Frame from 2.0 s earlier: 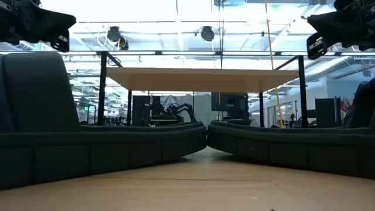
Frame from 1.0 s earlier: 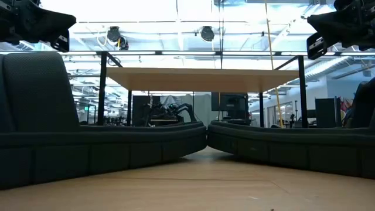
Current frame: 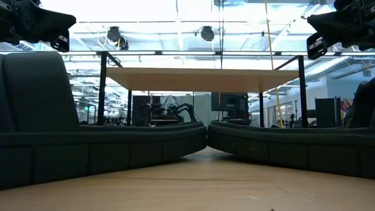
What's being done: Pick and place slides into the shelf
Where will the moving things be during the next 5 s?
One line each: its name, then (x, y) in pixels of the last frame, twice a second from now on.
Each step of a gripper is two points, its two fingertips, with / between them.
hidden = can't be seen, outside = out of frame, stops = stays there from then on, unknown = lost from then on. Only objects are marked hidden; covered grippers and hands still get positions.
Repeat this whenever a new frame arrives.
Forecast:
robot's left gripper: (74, 19)/(73, 18) (74, 19)/(73, 18) (74, 19)/(73, 18) (74, 19)/(73, 18) (74, 19)/(73, 18) (74, 7)/(72, 6) (86, 16)/(85, 15) (88, 19)/(87, 19) (89, 30)/(89, 29) (89, 35)/(88, 34) (89, 34)/(89, 34)
robot's right gripper: (308, 23)/(308, 23) (308, 23)/(308, 23) (308, 23)/(308, 23) (308, 23)/(308, 23) (308, 23)/(308, 23) (308, 23)/(308, 23) (308, 22)/(308, 22) (308, 20)/(305, 23) (310, 20)/(303, 28) outside/(343, 8) outside

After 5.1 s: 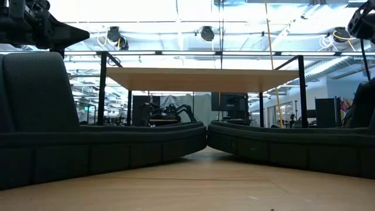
robot's left gripper: (89, 34)/(89, 34) (89, 37)/(89, 36) (89, 38)/(89, 38) (89, 42)/(88, 41) (89, 38)/(89, 37) (89, 39)/(89, 38) (89, 39)/(89, 38) (89, 39)/(89, 39) (89, 44)/(88, 43) stops
robot's right gripper: outside outside (351, 55)/(349, 55) (354, 25)/(352, 27) (338, 55)/(334, 58) (333, 69)/(333, 70) (348, 68)/(343, 73) (372, 80)/(355, 96) (368, 99)/(352, 113) (373, 103)/(357, 117) outside/(357, 116)

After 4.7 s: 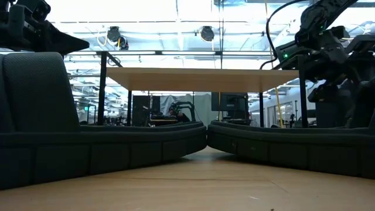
robot's right gripper: (373, 102)/(356, 116) outside/(365, 113) outside/(369, 119) outside/(367, 105) (319, 36)/(310, 54) outside/(316, 15) outside/(298, 22) outside/(323, 14) outside/(348, 20) outside outside

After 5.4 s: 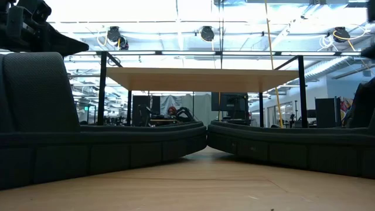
black slide sandal: (360, 124) (360, 124) (360, 124) (360, 124) (360, 124) (360, 124) (361, 123) (365, 119) (369, 114) (363, 83) (357, 52)
robot's right gripper: outside outside outside outside/(374, 103) outside/(355, 106) outside/(360, 116) outside/(356, 115) outside outside outside outside

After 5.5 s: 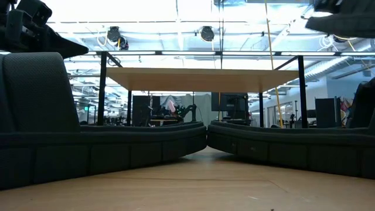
black slide sandal: (350, 21) (319, 31) (288, 40) (268, 51) (268, 58) (266, 60) stops
robot's right gripper: outside outside (274, 15)/(274, 15) (262, 37)/(262, 37) (260, 48)/(260, 48) (251, 56)/(249, 59) (255, 48)/(250, 55) (270, 19)/(266, 22) (255, 40)/(252, 41) (245, 27)/(246, 23) (248, 41)/(249, 32)

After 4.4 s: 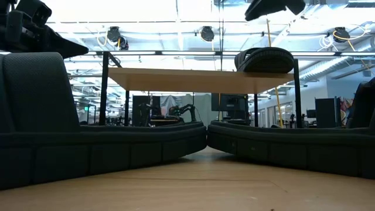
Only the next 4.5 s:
black slide sandal: (265, 60) (265, 60) (265, 60) (265, 61) (262, 62) (259, 63) (256, 63) (253, 62) stops
robot's right gripper: (245, 24)/(245, 21) (247, 39)/(248, 32) (252, 47)/(255, 39) (254, 61)/(255, 49) (251, 58)/(252, 45) (249, 58)/(249, 57) (241, 43)/(241, 42) (242, 50)/(242, 50) (241, 58)/(240, 54) (242, 52)/(241, 45)

